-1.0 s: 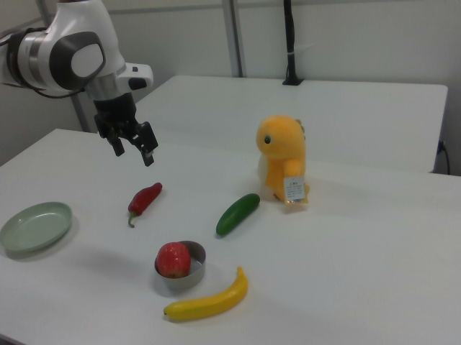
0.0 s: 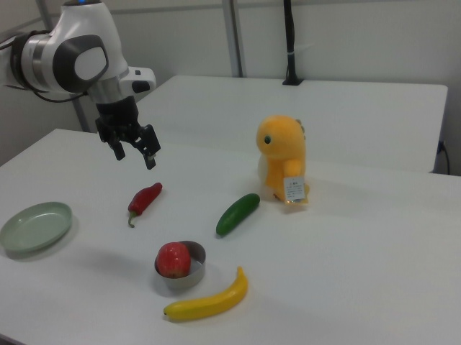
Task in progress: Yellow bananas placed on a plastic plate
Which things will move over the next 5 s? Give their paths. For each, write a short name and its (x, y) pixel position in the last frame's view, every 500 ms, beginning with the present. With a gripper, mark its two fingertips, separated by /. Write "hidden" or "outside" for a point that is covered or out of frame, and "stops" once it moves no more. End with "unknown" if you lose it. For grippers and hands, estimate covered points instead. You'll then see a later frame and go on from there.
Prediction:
yellow banana: (212, 303) (212, 303) (212, 303) (212, 306) (212, 309) (211, 312) (215, 307) (196, 266) (174, 220) (123, 196) (45, 191)
gripper: (151, 168)/(123, 160) (183, 192)/(158, 179) (214, 253)/(190, 236) (239, 296)/(214, 274) (241, 314)/(216, 292) (233, 315)/(221, 306) (235, 309)/(226, 303) (259, 267)/(250, 260) (218, 211)/(210, 206) (133, 186)/(125, 181) (64, 188)/(56, 184)

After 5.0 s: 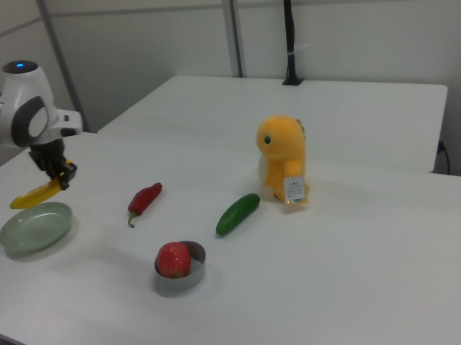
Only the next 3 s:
yellow banana: (45, 191) (26, 219) (33, 226) (36, 229) stops
gripper: (64, 188)/(56, 184) (45, 212)/(37, 209) (51, 218)/(35, 212) (58, 212)/(34, 202) (94, 194)/(70, 187) (131, 200)/(103, 195) (159, 194)/(132, 187)

